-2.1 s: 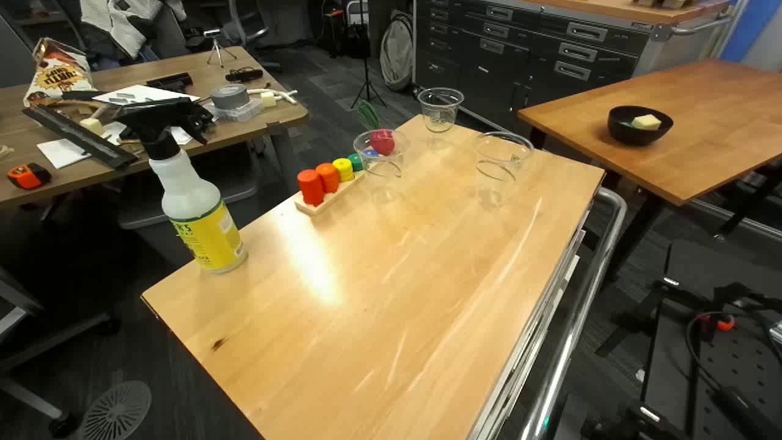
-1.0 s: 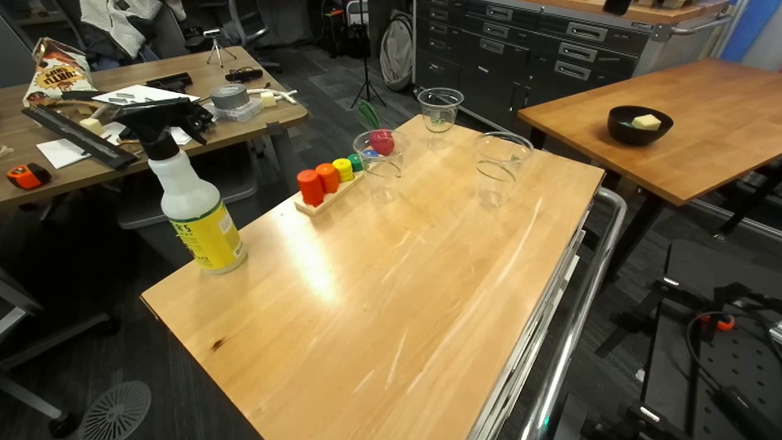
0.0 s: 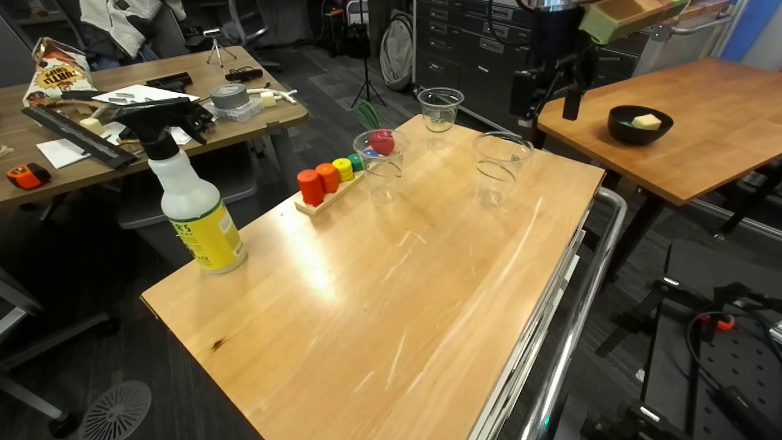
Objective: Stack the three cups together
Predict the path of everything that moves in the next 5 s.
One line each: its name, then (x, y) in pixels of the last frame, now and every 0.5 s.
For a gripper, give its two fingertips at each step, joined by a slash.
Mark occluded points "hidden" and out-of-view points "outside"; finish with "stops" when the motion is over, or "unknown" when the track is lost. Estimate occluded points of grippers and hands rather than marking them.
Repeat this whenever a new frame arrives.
clear plastic cup: (499, 169) (500, 169) (504, 167) (510, 153) (507, 109) (472, 34) (457, 21) (453, 40) (445, 55) (437, 68) (442, 82)
gripper: (568, 122)/(531, 143) (545, 150)/(511, 163) (534, 161)/(522, 166) (529, 156)/(527, 157) (537, 99)/(535, 99) outside (471, 18)/(469, 18) (473, 37)/(471, 37) (468, 53)/(466, 53) (456, 65)/(454, 65) (463, 77)/(460, 77)

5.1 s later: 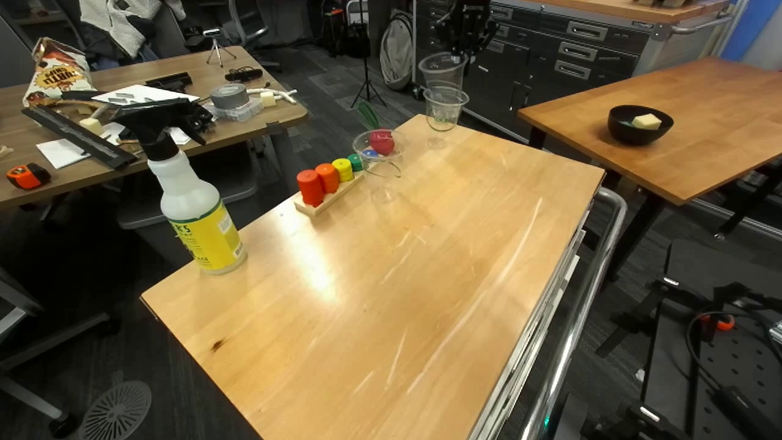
clear plastic cup: (442, 84) (443, 102) (443, 112) (443, 112) (443, 111) (432, 88) (411, 37) (377, 46) (384, 89) (383, 112) (381, 132)
clear plastic cup: (444, 116) (444, 116) (443, 116) (443, 116) (443, 115) (432, 92) (411, 42) (377, 51) (384, 94) (383, 117) (381, 136)
gripper: (465, 80)/(460, 80) (475, 80)/(450, 82) (480, 84)/(445, 89) (478, 106)/(452, 110) (470, 113)/(464, 114) (463, 92)/(460, 92) (443, 22)/(439, 21) (408, 33)/(403, 32) (413, 78)/(409, 78) (415, 107)/(411, 107) (409, 122)/(405, 122)

